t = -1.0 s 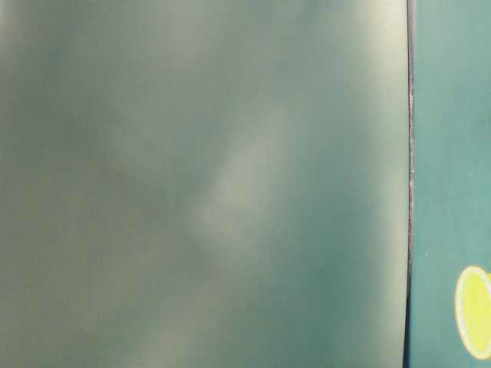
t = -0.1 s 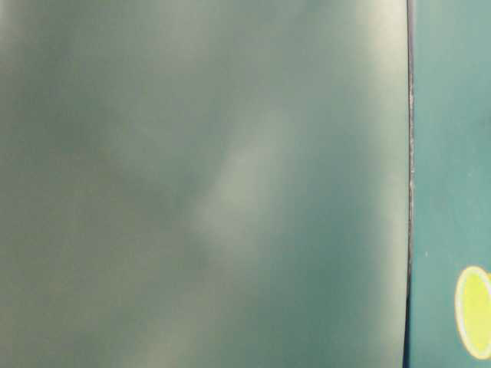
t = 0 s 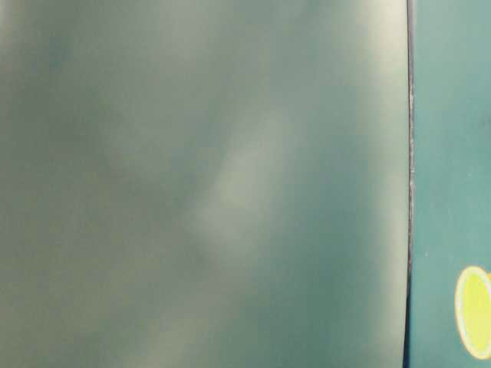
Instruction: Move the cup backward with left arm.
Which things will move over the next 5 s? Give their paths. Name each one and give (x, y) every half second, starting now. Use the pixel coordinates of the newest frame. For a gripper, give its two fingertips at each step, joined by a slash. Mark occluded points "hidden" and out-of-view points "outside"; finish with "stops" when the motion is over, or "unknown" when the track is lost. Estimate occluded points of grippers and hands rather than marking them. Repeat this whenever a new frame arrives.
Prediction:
yellow-orange plastic cup: (479, 313) (479, 313) (479, 313) (479, 313) (479, 313) (479, 311) (479, 302) (480, 293) (477, 285) (466, 275) (438, 267)
black and white robot gripper: outside outside outside outside outside outside outside (489, 318)/(487, 291) (489, 309)/(479, 286) (488, 282)/(459, 279) (453, 261)/(429, 265)

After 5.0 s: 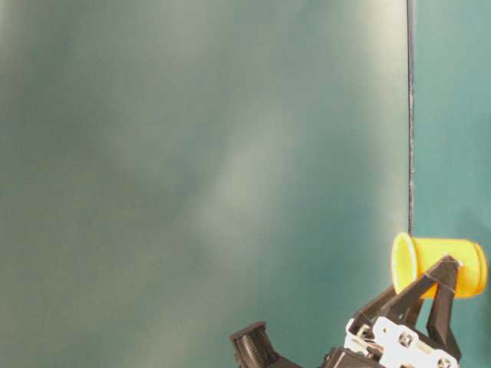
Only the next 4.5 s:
yellow-orange plastic cup: (439, 267) (420, 274) (407, 265) (397, 265) (397, 265) (397, 265) (396, 266) (396, 266) (392, 266) (392, 268)
black and white robot gripper: (455, 261)/(430, 265) (432, 263)/(413, 268) (417, 253)/(406, 258) (405, 252)/(396, 258) (405, 252)/(396, 258) (405, 252)/(396, 258) (405, 253)/(396, 259) (404, 253)/(395, 259) (401, 253)/(392, 259) (400, 255)/(392, 261)

